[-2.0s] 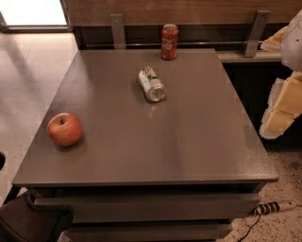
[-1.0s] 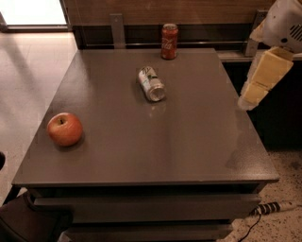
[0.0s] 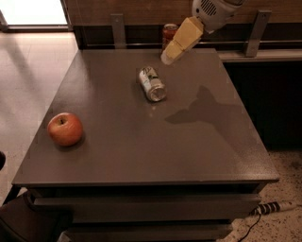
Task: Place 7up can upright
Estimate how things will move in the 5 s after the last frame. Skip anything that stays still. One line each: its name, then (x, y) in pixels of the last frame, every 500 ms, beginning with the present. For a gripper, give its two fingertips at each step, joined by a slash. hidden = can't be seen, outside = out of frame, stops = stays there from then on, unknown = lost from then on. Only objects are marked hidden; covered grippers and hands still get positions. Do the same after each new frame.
robot gripper with yellow fingers: (166, 60)/(206, 32) (147, 58)/(195, 40) (135, 59)/(186, 46) (134, 59)/(185, 47) (133, 63)/(184, 53) (131, 70)/(184, 61) (130, 81)/(181, 68) (130, 86)/(175, 73) (136, 89)/(168, 77) (141, 91)/(163, 80) (141, 91)/(163, 80)

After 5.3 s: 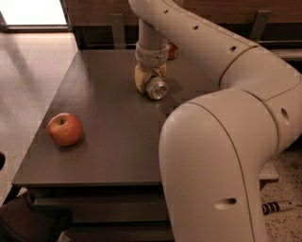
white and green 7up can: (152, 83) (165, 78) (179, 70) (185, 55) (175, 37) (159, 45) (152, 49) (151, 52) (152, 58) (154, 65) (155, 71)
robot gripper with yellow fingers: (141, 91)/(163, 80) (153, 85)/(175, 74) (166, 78)/(187, 64) (171, 63)/(188, 47) (161, 47)/(177, 27) (147, 54)/(162, 32) (140, 59)/(156, 35) (138, 61)/(154, 38) (140, 65)/(155, 45) (142, 71)/(157, 53) (143, 77)/(159, 60)

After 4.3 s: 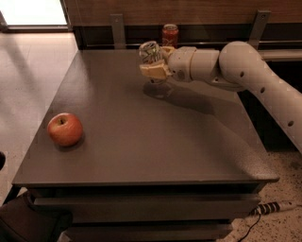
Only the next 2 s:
white and green 7up can: (153, 62) (155, 69) (155, 72) (155, 74) (153, 75)
robot gripper with yellow fingers: (141, 69)/(157, 51) (143, 75)/(159, 57) (143, 78)/(160, 61) (142, 80)/(161, 63) (139, 84)/(159, 64)

